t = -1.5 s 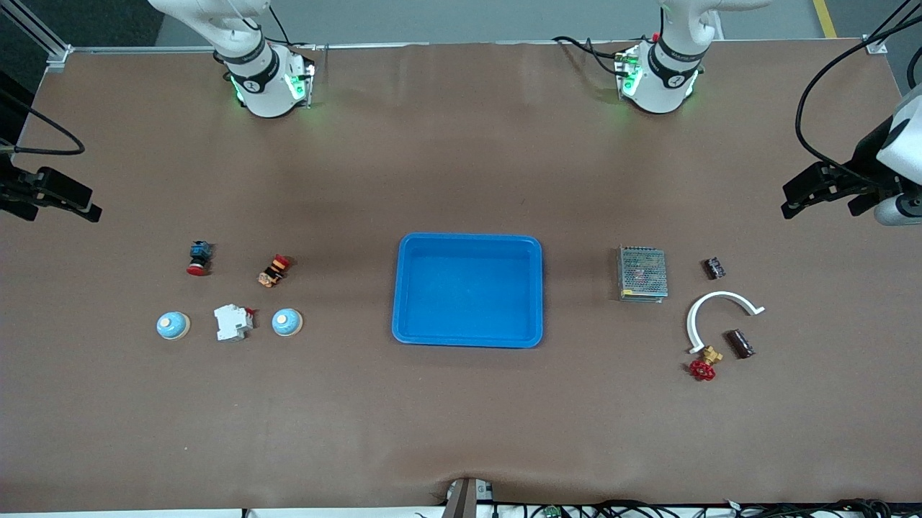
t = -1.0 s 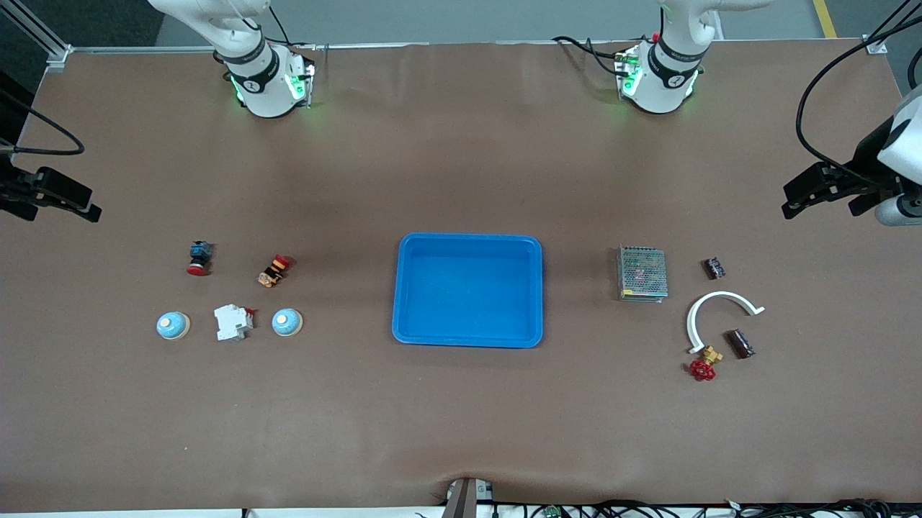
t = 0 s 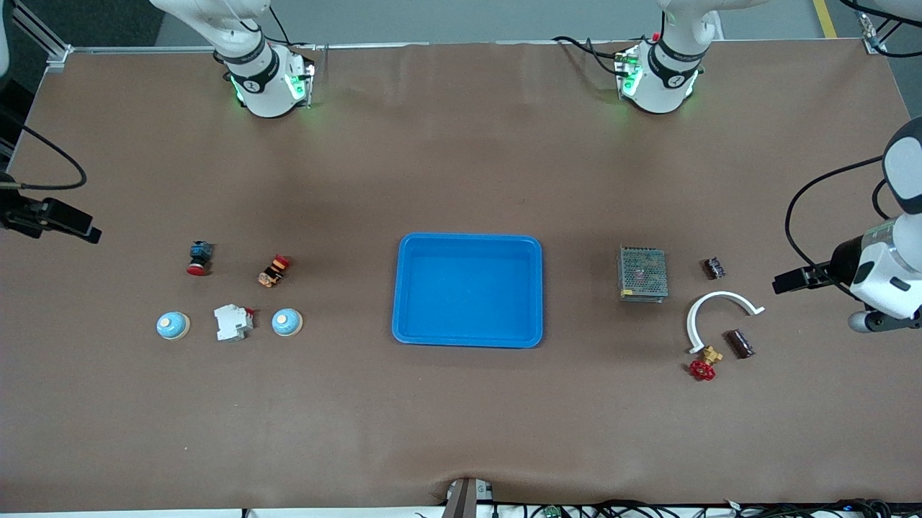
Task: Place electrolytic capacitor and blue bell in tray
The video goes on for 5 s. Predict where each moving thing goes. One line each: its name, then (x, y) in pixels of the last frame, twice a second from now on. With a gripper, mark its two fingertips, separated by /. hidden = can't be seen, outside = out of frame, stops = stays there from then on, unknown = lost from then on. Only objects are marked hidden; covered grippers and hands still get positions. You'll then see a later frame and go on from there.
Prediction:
blue bell: (173, 325) (173, 325) (173, 325) (173, 325) (173, 325) (173, 325) (173, 325) (173, 325) (172, 325) (169, 327) (211, 319)
robot's left gripper: (777, 289)/(825, 280) (772, 322)/(816, 311) (761, 337)/(799, 323) (739, 350)/(773, 333) (733, 355)/(766, 338) stops
robot's right gripper: (45, 234)/(98, 238) (91, 273)/(138, 278) (117, 302)/(157, 307) (135, 314)/(173, 319) (147, 319)/(184, 324) (153, 324)/(188, 329) (154, 325)/(190, 330) (156, 325)/(190, 329) (160, 329)/(185, 332) (156, 329)/(183, 331) (195, 319)/(223, 325)

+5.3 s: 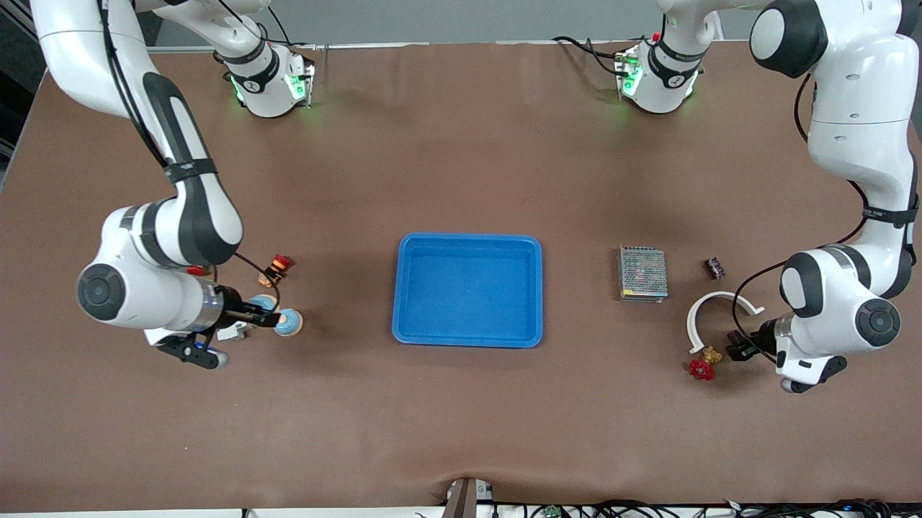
blue bell: (261, 309) (340, 282) (375, 269) (410, 256) (429, 258) (431, 267) stops
long dark electrolytic capacitor: (739, 344) (739, 344) (732, 339) (726, 335) (690, 329) (610, 309) (544, 285) (499, 277) (487, 281) (490, 280) (496, 277)
robot's left gripper: (729, 351)/(752, 338) (735, 349)/(745, 343) (744, 353)/(754, 347) (751, 339)/(762, 331) (685, 327)/(695, 319) (614, 305)/(625, 296) (554, 279)/(565, 270) (509, 271)/(519, 262) (494, 278)/(504, 269) (496, 276)/(505, 268) (502, 272)/(511, 264)
robot's right gripper: (251, 308)/(277, 317) (327, 280)/(352, 290) (395, 246)/(419, 257) (414, 237)/(437, 248) (421, 252)/(443, 263) (423, 259)/(444, 271) (424, 260)/(444, 272) (420, 262)/(442, 274) (414, 257)/(445, 275) (376, 263)/(413, 278) (333, 275)/(370, 293)

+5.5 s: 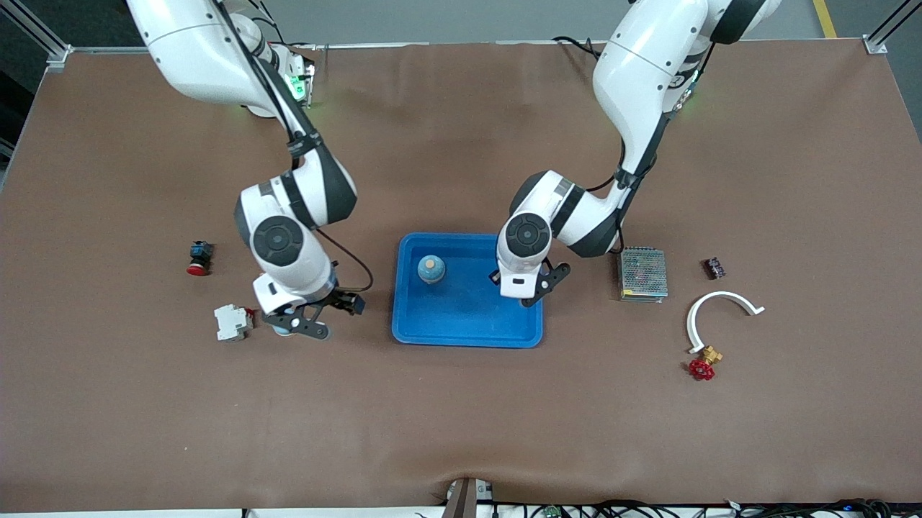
blue bell: (287, 322) (287, 322) (287, 322) (287, 322) (287, 322) (287, 322) (287, 322) (288, 321) (304, 315) (348, 306) (401, 299)
robot's left gripper: (507, 270)/(516, 262) (506, 270)/(516, 262) (500, 275)/(524, 254) (540, 281)/(568, 256) (670, 286)/(707, 263) (755, 288)/(799, 271) (758, 294)/(800, 282) (729, 283)/(767, 273) (714, 272)/(750, 261) (704, 274)/(739, 263) (702, 275)/(736, 264)
robot's right gripper: (313, 298)/(352, 310) (266, 322)/(305, 329) (262, 327)/(299, 332) (263, 323)/(299, 329) (264, 324)/(300, 329) (266, 322)/(302, 327) (266, 321)/(302, 327) (274, 323)/(300, 327) (292, 315)/(317, 319) (339, 301)/(365, 310) (388, 293)/(412, 306)

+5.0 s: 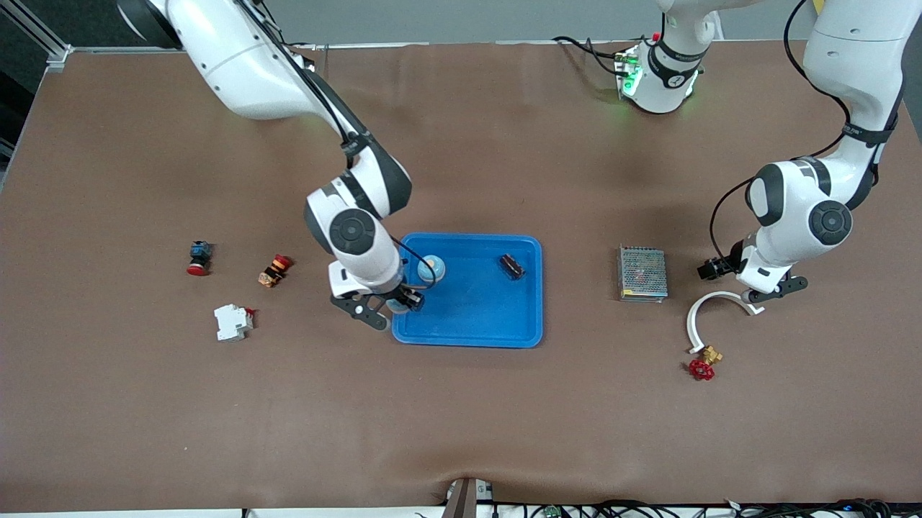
blue bell: (401, 299) (421, 304) stops
short dark electrolytic capacitor: (713, 268) (713, 268) (713, 268) (717, 271) (724, 278) (674, 288) (587, 295) (541, 299) (519, 305) (501, 310) (501, 312)
robot's left gripper: (702, 275)/(735, 264) (699, 276)/(732, 265) (700, 276)/(723, 268) (708, 278)/(720, 274) (717, 283)/(731, 277) (669, 287)/(681, 278) (588, 289)/(600, 279) (545, 291)/(555, 281) (519, 302)/(529, 292) (505, 309)/(515, 299) (509, 316)/(518, 307)
robot's right gripper: (387, 293)/(411, 305) (411, 299)/(433, 312) (415, 298)/(437, 311) (418, 297)/(439, 310) (415, 297)/(440, 312) (405, 296)/(437, 315) (392, 299)/(424, 319) (359, 308)/(397, 324) (323, 321)/(363, 335) (278, 332)/(322, 341) (192, 345)/(240, 344)

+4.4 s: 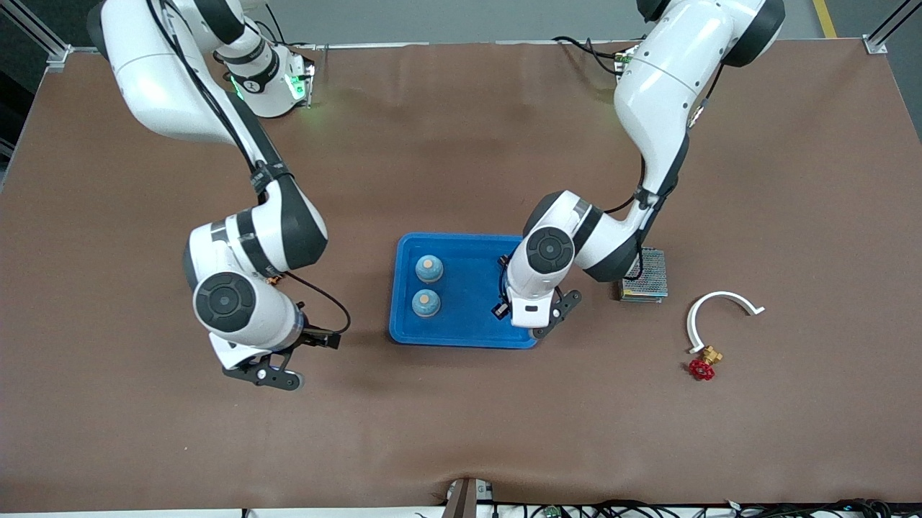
robot's left gripper: (506, 308)/(515, 298) (509, 315)/(518, 306) (507, 317)/(517, 307) (497, 323)/(521, 300) (549, 328)/(580, 299) (673, 320)/(712, 296) (755, 291)/(801, 277) (758, 241)/(811, 232) (750, 214)/(805, 210) stops
robot's right gripper: (285, 332)/(328, 341) (206, 344)/(254, 344) (141, 333)/(193, 332) (86, 291)/(145, 293) (73, 247)/(136, 248) (77, 230)/(140, 233) (73, 217)/(137, 220) (45, 212)/(109, 214) (4, 201)/(73, 202) (4, 200)/(72, 202) (41, 193)/(98, 196)

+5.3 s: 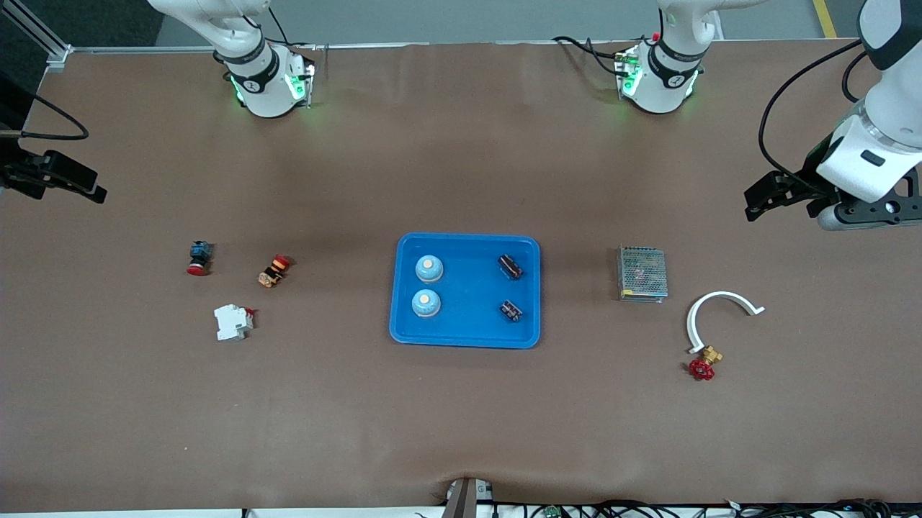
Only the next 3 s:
robot's left gripper: (750, 217)/(806, 214) (742, 219)/(798, 216) (745, 220)/(801, 217) (771, 215)/(830, 214) (785, 202)/(846, 201) (786, 200)/(847, 199) (779, 193)/(840, 192)

